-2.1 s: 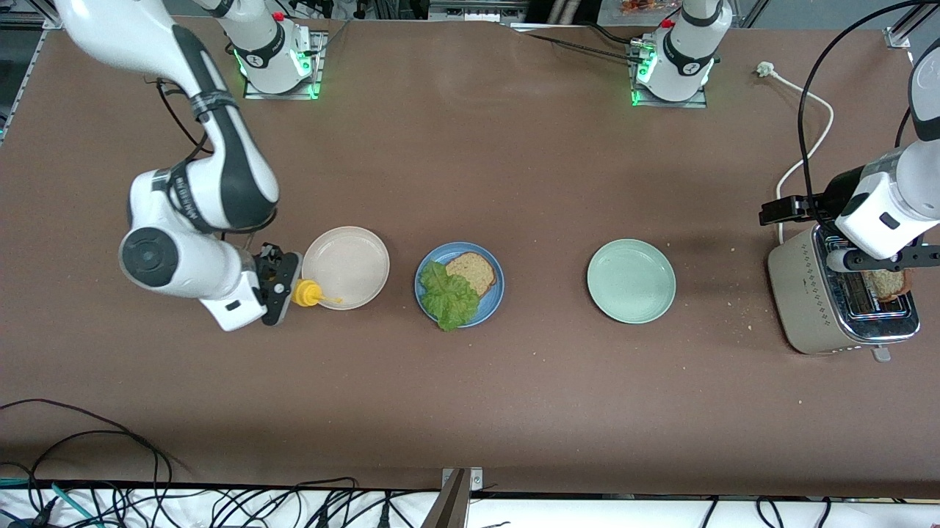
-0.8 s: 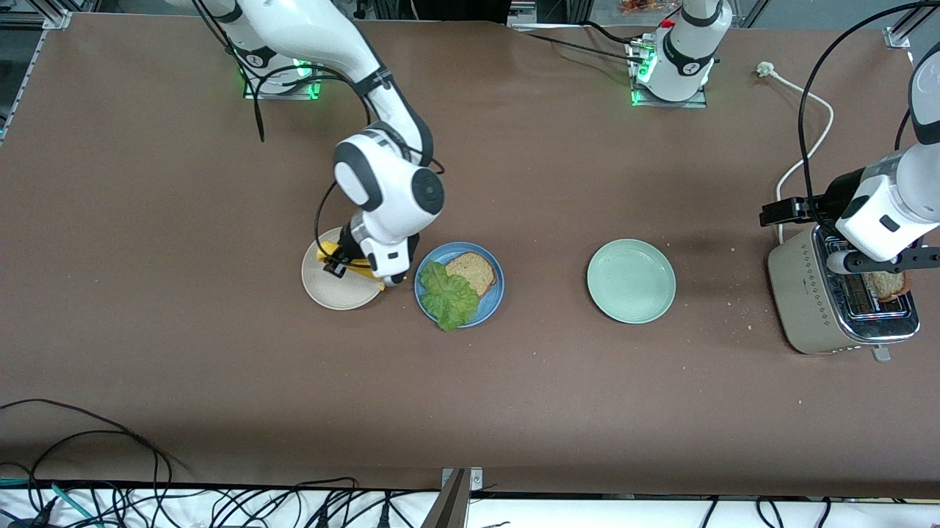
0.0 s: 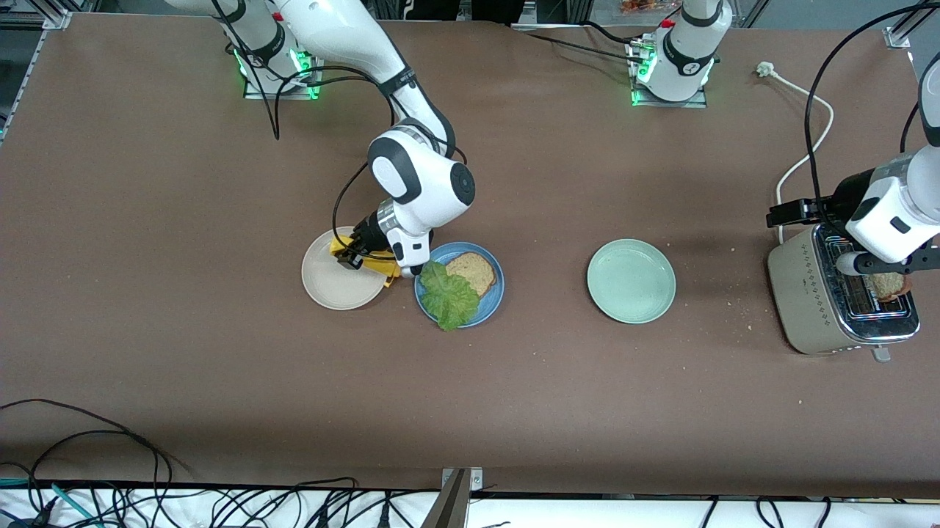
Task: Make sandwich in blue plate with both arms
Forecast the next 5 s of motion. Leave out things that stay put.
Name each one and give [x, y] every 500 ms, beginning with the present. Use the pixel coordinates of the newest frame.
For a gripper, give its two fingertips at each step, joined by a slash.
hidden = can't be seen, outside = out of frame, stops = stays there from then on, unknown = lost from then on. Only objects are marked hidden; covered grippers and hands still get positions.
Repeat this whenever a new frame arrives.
yellow mustard bottle: [367, 260] [358, 263] [350, 271] [320, 277] [266, 278] [259, 279] [261, 284] stops
slice of toast bread: [884, 271] [884, 271] [884, 271] [884, 271] [884, 271] [883, 268] [875, 243] [868, 218] [767, 223] [622, 244] [477, 264]
robot's left gripper: [767, 221]/[819, 217] [828, 217]/[884, 218] [897, 247]/outside [872, 279]/[919, 276] [870, 275]/[908, 272] [873, 265]/[886, 264] [880, 251]/[886, 251] [908, 197]/[913, 197] [756, 200]/[760, 199] [569, 232]/[573, 230] [464, 252]/[468, 250]
robot's right gripper: [336, 259]/[339, 253] [330, 263]/[334, 257] [312, 264]/[317, 257] [298, 263]/[302, 256] [259, 265]/[261, 257] [272, 270]/[272, 262] [280, 289]/[278, 281] [289, 290]/[287, 283] [287, 297]/[283, 281] [268, 311]/[261, 274] [236, 315]/[231, 277]

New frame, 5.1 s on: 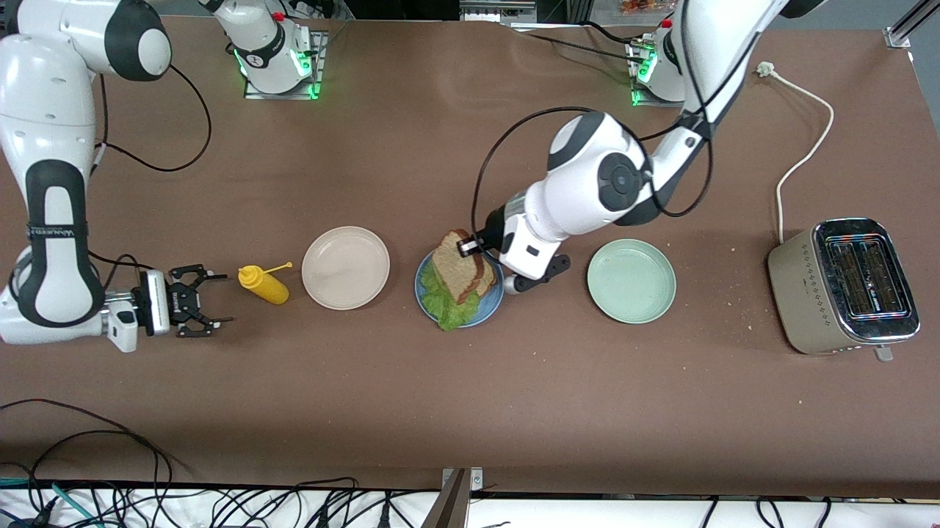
slice of toast bread: [457, 267] [435, 278] [439, 284] [443, 286] [451, 283] stops
robot's left gripper: [455, 252]/[459, 250] [430, 266]/[433, 264] [434, 271]/[438, 270] [441, 271]/[444, 270] [458, 269]/[461, 267] [456, 268]/[464, 265] [447, 273]/[477, 259] [458, 276]/[491, 260] [554, 263]/[594, 243] [686, 251]/[736, 235] [741, 245]/[793, 234]
robot's right gripper: [230, 316]/[225, 277] [195, 313]/[198, 271] [174, 297]/[194, 258] [163, 279]/[196, 247] [170, 264]/[209, 248] [179, 255]/[221, 248] [164, 254]/[210, 251] [139, 255]/[184, 256] [116, 257]/[170, 259] [109, 261]/[165, 263] [103, 239]/[159, 241]

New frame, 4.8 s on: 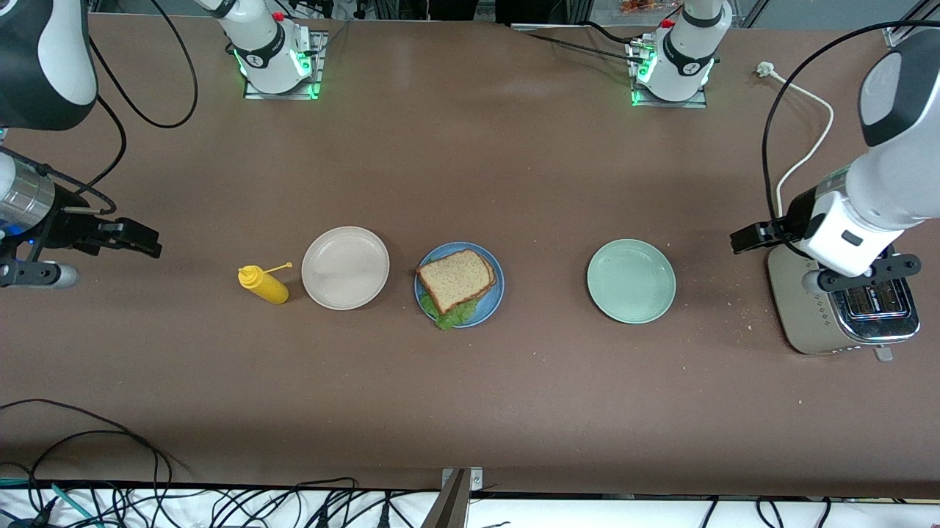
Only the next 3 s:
robot's left gripper: [732, 247]/[784, 237] [753, 241]/[806, 231] [770, 228]/[824, 223] [767, 217]/[822, 215] stops
robot's right gripper: [99, 250]/[156, 253] [108, 234]/[164, 236] [111, 233]/[167, 235] [109, 227]/[165, 228] stops

